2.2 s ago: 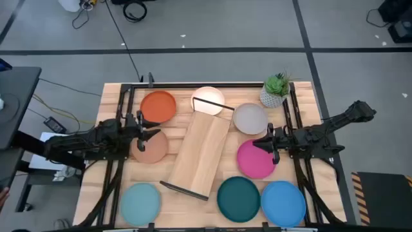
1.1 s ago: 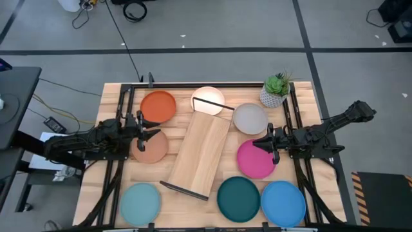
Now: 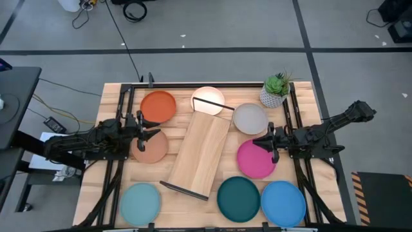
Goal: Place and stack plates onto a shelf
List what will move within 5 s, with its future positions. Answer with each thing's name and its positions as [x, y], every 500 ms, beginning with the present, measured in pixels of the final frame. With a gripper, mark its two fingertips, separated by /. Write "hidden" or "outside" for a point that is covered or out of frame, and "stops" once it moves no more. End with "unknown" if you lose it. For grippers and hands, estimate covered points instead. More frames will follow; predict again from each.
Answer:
gray plate: [250, 119] [250, 119] [250, 119] [250, 119] [250, 119] [250, 119] [255, 120] [247, 130] [219, 135] [211, 133] [207, 129]
robot's left gripper: [160, 124]/[160, 129] [160, 124]/[160, 128] [158, 119]/[158, 123] [157, 117]/[157, 121] stops
robot's right gripper: [253, 142]/[252, 140] [259, 127]/[259, 125] [247, 128]/[248, 126] [242, 136]/[244, 130] [244, 137]/[247, 130] [245, 137]/[247, 131] [250, 135]/[250, 134] [244, 145]/[244, 145] [219, 155]/[219, 155] [210, 146]/[209, 145] [221, 152]/[221, 148]

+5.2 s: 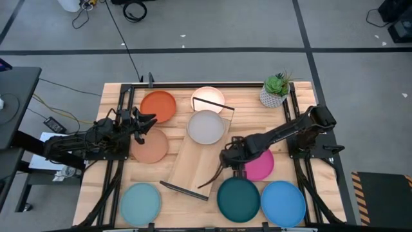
magenta plate: [254, 161] [254, 161] [258, 157] [251, 140] [216, 146] [198, 162] [195, 164] stops
robot's right gripper: [233, 165]/[233, 157] [234, 169]/[237, 161] [239, 164]/[242, 160] [250, 158]/[250, 157] [230, 164]/[230, 164] [217, 172]/[217, 172] [215, 170]/[214, 169] [227, 179]/[225, 175] [233, 183]/[231, 176] [239, 183]/[238, 180] [236, 177]/[236, 177]

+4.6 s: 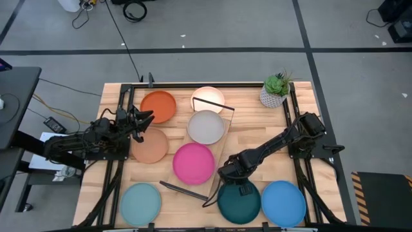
dark teal plate: [239, 201] [240, 195] [220, 162] [210, 163] [200, 163] [196, 164] stops
bright blue plate: [284, 204] [290, 202] [290, 202] [290, 202] [290, 202] [290, 202] [290, 202] [290, 202] [290, 202] [289, 203] [269, 190]
robot's right gripper: [239, 182]/[239, 181] [236, 175]/[235, 174] [225, 142]/[225, 142] [204, 138]/[204, 138] [200, 142]/[201, 139] [220, 147]/[221, 143] [251, 175]/[250, 170] [278, 185]/[277, 180] [279, 186]/[278, 181] [278, 188]/[277, 185] [271, 175]/[271, 175]

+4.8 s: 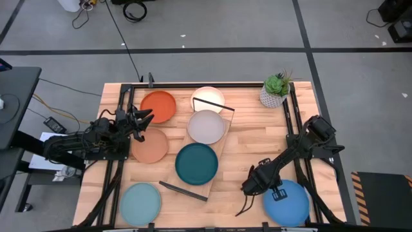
bright blue plate: [286, 203] [243, 171] [218, 165] [198, 161] [199, 164] [198, 164] [196, 164] stops
robot's left gripper: [152, 110]/[154, 115] [153, 110]/[154, 115] [155, 112]/[156, 116] [155, 112]/[156, 117] [155, 112]/[156, 116] [155, 112]/[156, 117] [155, 112]/[156, 116] [155, 112]/[156, 116] [150, 105]/[151, 108] [161, 106]/[164, 109] [162, 113]/[166, 117]
robot's right gripper: [277, 183]/[277, 183] [252, 153]/[252, 153] [219, 140]/[219, 140] [207, 144]/[208, 141] [217, 141]/[218, 136] [223, 165]/[223, 160] [220, 166]/[220, 162] [230, 156]/[230, 151] [224, 148]/[224, 144] [228, 147]/[228, 143] [229, 149]/[229, 145]

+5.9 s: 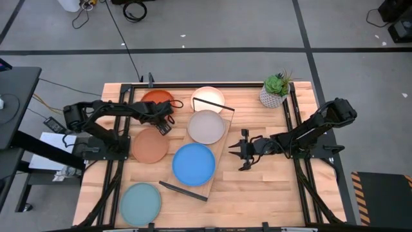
red-orange plate: [157, 106] [153, 111] [172, 127] [189, 145] [191, 152] [193, 160] [194, 164] stops
robot's left gripper: [159, 118]/[163, 122] [161, 119]/[162, 120] [183, 132]/[184, 132] [197, 168]/[197, 169] [197, 168]/[198, 170] [191, 144]/[193, 148] [173, 139]/[173, 140] [154, 127]/[155, 127] [155, 126]/[157, 132] [152, 126]/[152, 130] [146, 128]/[146, 128]

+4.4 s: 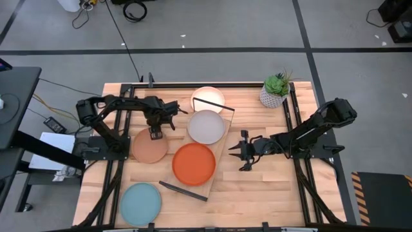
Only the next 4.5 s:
peach plate: [149, 146] [148, 146] [149, 134] [185, 138] [196, 133] [206, 128] [206, 123] [205, 123] [206, 126] [206, 127]
robot's left gripper: [153, 125]/[154, 130] [147, 129]/[147, 130] [145, 115]/[145, 116] [172, 126]/[172, 126] [174, 145]/[174, 145] [189, 123]/[189, 123] [189, 111]/[190, 112] [191, 110]/[193, 111] [195, 116]/[197, 120] [200, 133]/[200, 138]

